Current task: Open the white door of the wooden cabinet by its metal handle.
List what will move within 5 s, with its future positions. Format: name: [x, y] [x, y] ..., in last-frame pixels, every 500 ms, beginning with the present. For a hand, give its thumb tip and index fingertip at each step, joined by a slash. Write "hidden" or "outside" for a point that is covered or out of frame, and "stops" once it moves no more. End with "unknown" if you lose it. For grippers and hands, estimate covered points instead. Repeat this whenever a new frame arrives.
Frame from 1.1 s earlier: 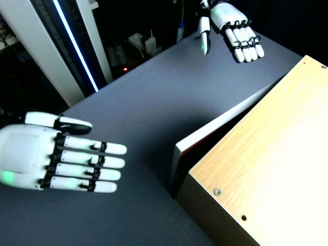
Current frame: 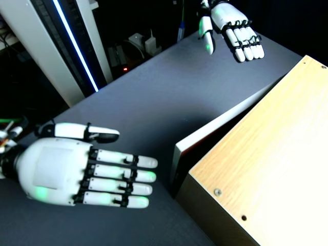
white cabinet door with brown inner face: [216, 132] [216, 132] [216, 132] [216, 131] [211, 122] [209, 117] [207, 109] [205, 104] [206, 94] [210, 84] [213, 80]
left robot hand: [118, 135]/[156, 163] [130, 144]/[169, 177] [139, 146]/[179, 181] [140, 140]/[180, 172] [131, 126]/[173, 152] [120, 113]/[162, 134] [117, 101]/[159, 115] [118, 94]/[159, 103] [124, 82]/[164, 85] [133, 69]/[175, 64] [141, 64]/[179, 57]
right robot hand: [211, 53]/[242, 60] [211, 54]/[242, 62] [210, 54]/[241, 62] [210, 54]/[241, 62] [210, 53]/[241, 61] [209, 53]/[241, 61] [209, 53]/[241, 60] [210, 52]/[241, 60] [208, 51]/[240, 59] [209, 48]/[244, 55] [211, 48]/[245, 54]

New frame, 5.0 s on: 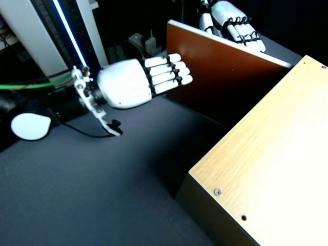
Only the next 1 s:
white cabinet door with brown inner face: [213, 80] [218, 75] [223, 72]
left robot hand: [141, 64]/[179, 57] [152, 51]/[187, 43] [159, 43]/[191, 33]

